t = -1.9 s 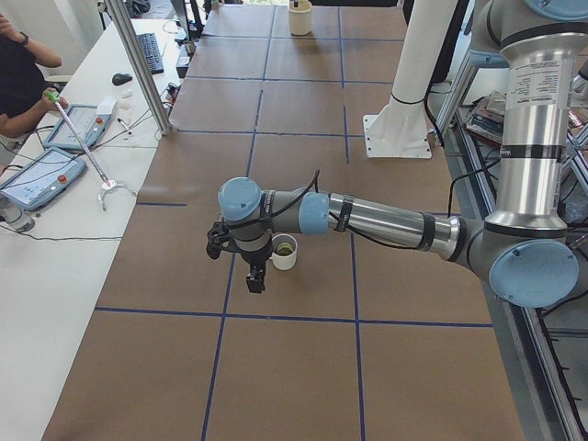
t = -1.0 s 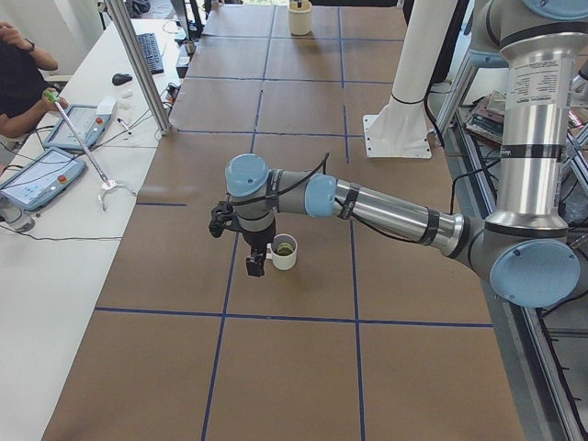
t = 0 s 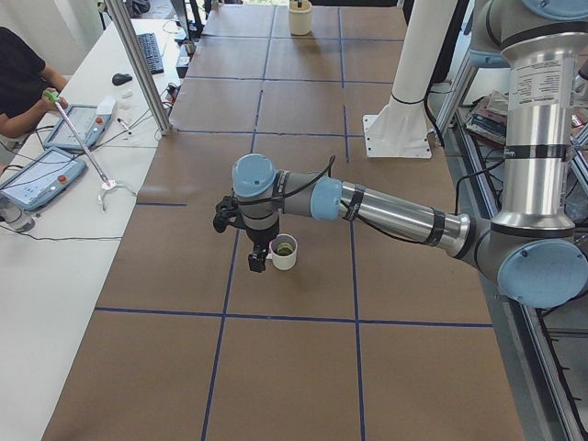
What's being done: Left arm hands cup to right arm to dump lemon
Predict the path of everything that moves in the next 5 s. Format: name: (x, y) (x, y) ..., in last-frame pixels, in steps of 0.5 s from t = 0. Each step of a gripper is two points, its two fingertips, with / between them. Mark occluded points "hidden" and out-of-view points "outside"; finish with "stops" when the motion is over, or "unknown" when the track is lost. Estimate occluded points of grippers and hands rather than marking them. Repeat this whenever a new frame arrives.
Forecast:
white cup with handle: (283, 253) (283, 253) (283, 253) (283, 253) (283, 253) (283, 253) (280, 233) (273, 191) (266, 148) (270, 124) (273, 112)
robot's left gripper: (262, 267)/(272, 238) (269, 257)/(278, 228) (257, 257)/(264, 230) (268, 263)/(274, 237) (274, 269)/(280, 244) (282, 269)/(285, 255) (280, 256)/(280, 254) (266, 208)/(266, 207) (267, 150)/(267, 149) (281, 126)/(281, 125) (278, 108)/(278, 107)
robot's right gripper: (301, 10)/(297, 4) (303, 11)/(299, 5) (303, 12)/(299, 6) (303, 13)/(299, 8) (304, 14)/(299, 9) (304, 16)/(299, 11) (301, 18)/(295, 13) (284, 30)/(277, 23) (275, 50)/(269, 42) (275, 62)/(268, 52) (276, 69)/(270, 58)

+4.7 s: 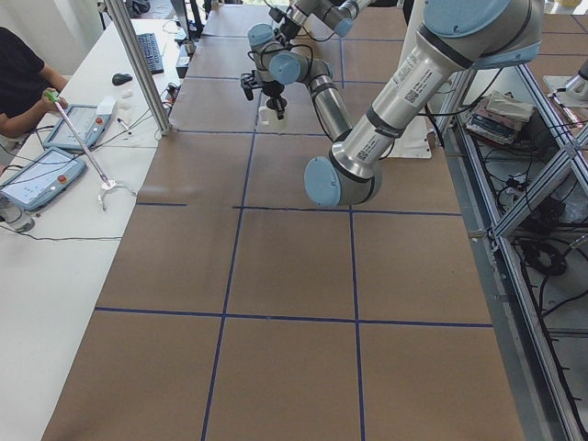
white cup with handle: (274, 117) (272, 109) (270, 102) (267, 95) (276, 91) (283, 87) (287, 84) (288, 79) (288, 72) (288, 66) hidden
robot's left gripper: (281, 119)/(281, 118) (277, 103)/(276, 102) (272, 99)/(272, 98) (274, 96)/(274, 96) (283, 92)/(283, 91) (290, 89)/(289, 89) (292, 86)/(292, 86) (295, 85)/(294, 83) (296, 84)/(291, 71) (285, 77)/(280, 58) (282, 79)/(276, 59)
robot's right gripper: (275, 64)/(268, 54) (278, 73)/(272, 62) (286, 81)/(279, 69) (291, 85)/(284, 72) (293, 88)/(286, 75) (294, 89)/(286, 76) (294, 90)/(287, 77) (294, 90)/(287, 78) (294, 90)/(287, 78) (291, 82)/(285, 70) (278, 55)/(277, 46)

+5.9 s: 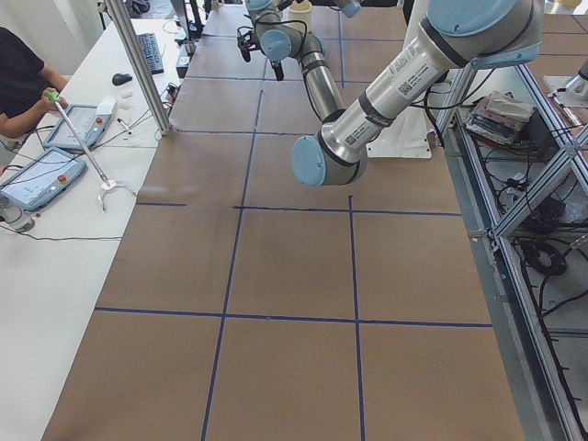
white cup with handle: hidden hidden hidden (295, 3) (295, 3) (296, 2) (296, 2) hidden hidden (282, 11) (274, 24)
robot's right gripper: (272, 14)/(274, 11) (277, 1)/(281, 3) outside/(291, 4) outside/(295, 8) outside/(298, 7) outside/(298, 5) outside/(297, 1) outside outside/(281, 2) outside/(268, 13) (251, 15)/(260, 27)

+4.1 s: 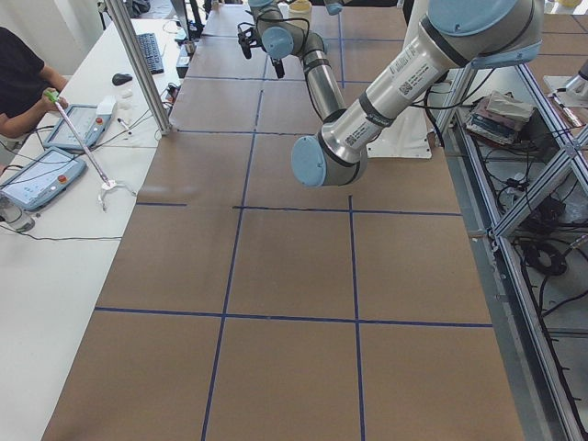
white cup with handle: hidden (282, 11) (270, 30) (257, 51) (256, 64) (261, 73) (266, 81) (266, 81) (266, 80) (267, 80) (265, 76)
robot's left gripper: (280, 78)/(274, 58) (280, 79)/(273, 59) (279, 81)/(272, 62) (277, 81)/(271, 62) (275, 81)/(269, 62) (272, 80)/(266, 62) (277, 83)/(271, 67) (277, 85)/(272, 70) (276, 86)/(272, 74) stops
robot's right gripper: outside/(277, 5) (257, 2)/(265, 18) (248, 22)/(256, 32) (246, 53)/(253, 54) (260, 76)/(263, 68) (268, 88)/(269, 77) (268, 90)/(268, 77) stops

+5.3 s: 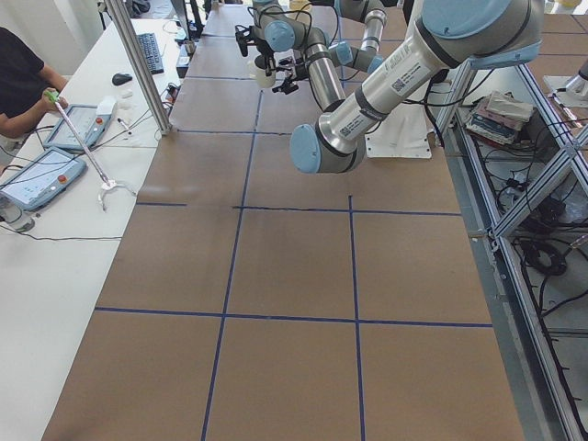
white cup with handle: (263, 73) (262, 97) (260, 122) (267, 163) (276, 210) (282, 244) (280, 247) stops
robot's left gripper: (268, 76)/(268, 75) (262, 77)/(261, 76) (264, 119)/(264, 118) (275, 188)/(275, 187) (293, 231)/(293, 230) (285, 252)/(284, 250) (281, 257)/(279, 249) (273, 248)/(269, 221) (264, 259)/(268, 230) (279, 268)/(285, 238) (282, 269)/(288, 239)
robot's right gripper: (272, 90)/(270, 73) (272, 89)/(269, 73) (264, 80)/(260, 65) (256, 54)/(253, 42) (257, 35)/(254, 25) (262, 28)/(259, 19) (265, 24)/(262, 16) (275, 2)/outside (298, 1)/outside outside outside

